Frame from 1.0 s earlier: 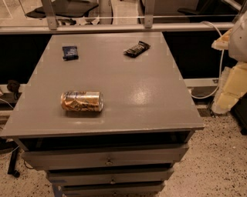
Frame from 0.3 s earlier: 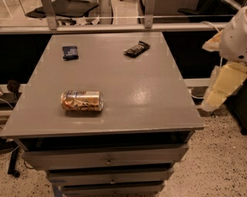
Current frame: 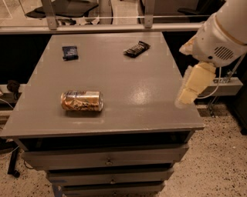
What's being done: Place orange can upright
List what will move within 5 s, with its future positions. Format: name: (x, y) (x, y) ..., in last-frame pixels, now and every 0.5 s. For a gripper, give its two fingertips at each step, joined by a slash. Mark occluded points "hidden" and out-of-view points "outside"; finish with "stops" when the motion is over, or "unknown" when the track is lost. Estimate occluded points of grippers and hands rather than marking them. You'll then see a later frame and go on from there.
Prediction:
orange can: (82, 101) (82, 101) (82, 101) (82, 101) (82, 101) (82, 101) (82, 101) (83, 99) (87, 91) (100, 74) (113, 65)
robot gripper: (180, 105)/(181, 50) (142, 101)/(151, 51) (108, 100)/(123, 53) (80, 109)/(98, 59) (61, 117)/(78, 67) (62, 124)/(74, 76) (64, 130)/(73, 83) (69, 118)/(74, 89) (76, 104)/(79, 83) (88, 84)/(92, 63) (100, 71)/(106, 51)

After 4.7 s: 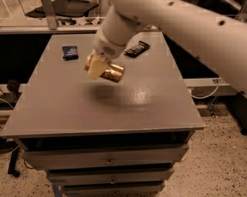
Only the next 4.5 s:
orange can: (105, 69) (118, 63) (131, 57) (132, 60) (133, 63) (133, 67) (132, 72) (130, 78) (129, 80) (129, 80)
robot gripper: (92, 78)/(96, 57) (105, 67)/(110, 48) (117, 56)/(125, 39) (119, 59)/(126, 42) (121, 61)/(128, 45) (121, 65)/(129, 49) (120, 71)/(127, 54) (119, 76)/(127, 59) (118, 84)/(126, 61) (118, 90)/(125, 62)

